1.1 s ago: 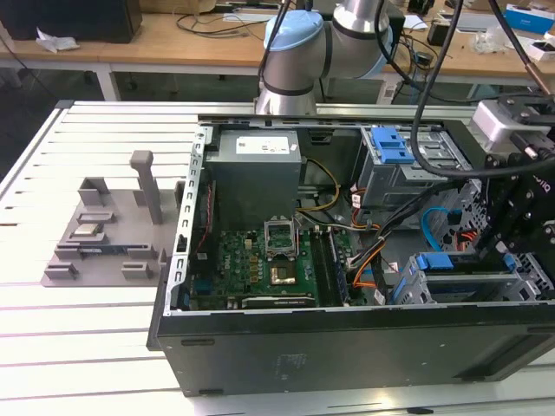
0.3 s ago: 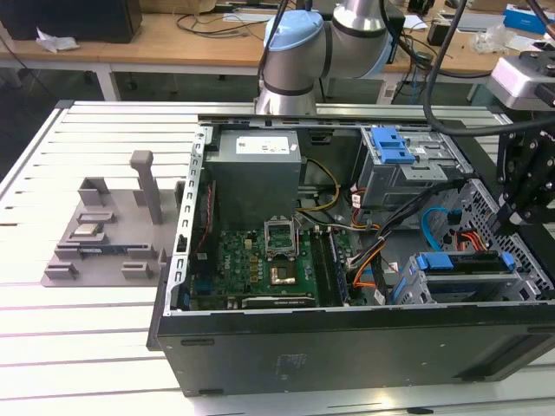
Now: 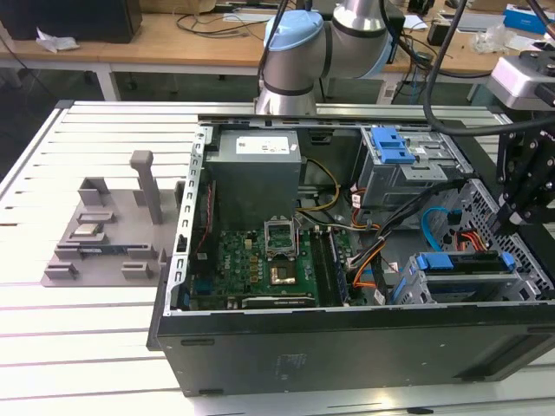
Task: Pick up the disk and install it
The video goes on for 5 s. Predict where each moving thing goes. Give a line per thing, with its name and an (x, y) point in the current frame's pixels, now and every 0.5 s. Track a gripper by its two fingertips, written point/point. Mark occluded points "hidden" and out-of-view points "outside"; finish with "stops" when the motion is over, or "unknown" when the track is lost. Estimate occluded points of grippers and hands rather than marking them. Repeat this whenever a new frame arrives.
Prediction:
gripper: (501, 225)/(501, 225) (501, 225)/(501, 225) (494, 215)/(506, 232) (487, 209)/(498, 226) (473, 204)/(483, 220) (456, 199)/(465, 215) (450, 202)/(459, 218) (450, 203)/(459, 219) (453, 209)/(456, 213) (455, 212)/(457, 216) (464, 228)/(467, 232)

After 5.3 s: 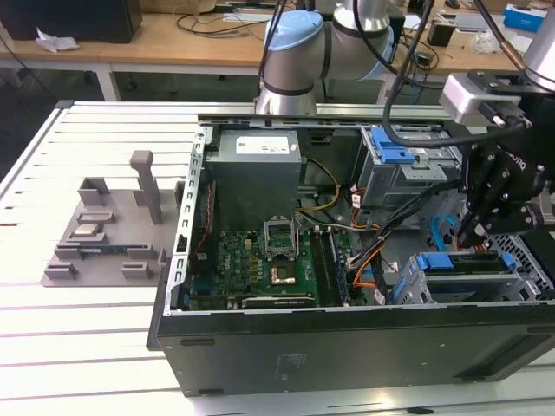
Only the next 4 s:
gripper: (467, 233)/(470, 237) (470, 238)/(473, 243) (472, 240)/(475, 245) (472, 243)/(475, 247) (472, 244)/(474, 249) (471, 246)/(473, 251) (470, 247)/(472, 252) (472, 240)/(477, 249) (479, 228)/(482, 233)

